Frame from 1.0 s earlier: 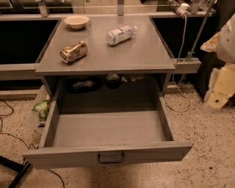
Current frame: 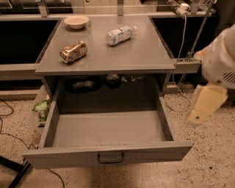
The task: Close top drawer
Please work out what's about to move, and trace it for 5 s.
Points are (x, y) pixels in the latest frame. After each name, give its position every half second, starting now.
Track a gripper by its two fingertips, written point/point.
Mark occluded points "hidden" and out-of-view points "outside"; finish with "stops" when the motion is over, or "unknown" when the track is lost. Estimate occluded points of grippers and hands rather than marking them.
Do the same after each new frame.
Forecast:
gray drawer with black handle: (109, 117) (109, 117) (109, 117) (109, 117) (109, 117) (109, 117) (109, 117) (109, 117) (109, 117) (109, 112) (109, 105)
robot gripper with yellow fingers: (194, 56)/(191, 125) (185, 78)/(182, 145) (176, 99)/(173, 164) (168, 122)/(166, 180) (162, 145)/(162, 187) (156, 144)/(157, 187) (154, 148)/(158, 187) (156, 146)/(158, 187) (147, 151)/(151, 187) (140, 149)/(145, 187) (136, 142)/(140, 187)

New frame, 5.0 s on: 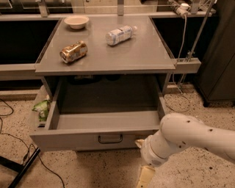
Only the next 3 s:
gray drawer with black handle: (109, 105) (109, 102) (109, 99) (109, 95) (109, 86) (108, 79) (108, 79)
robot gripper with yellow fingers: (136, 142)/(140, 187) (132, 138)/(135, 185) (129, 134)/(131, 181) (128, 127)/(130, 170) (126, 110)/(127, 151) (124, 99)/(124, 139) (126, 97)/(124, 137)

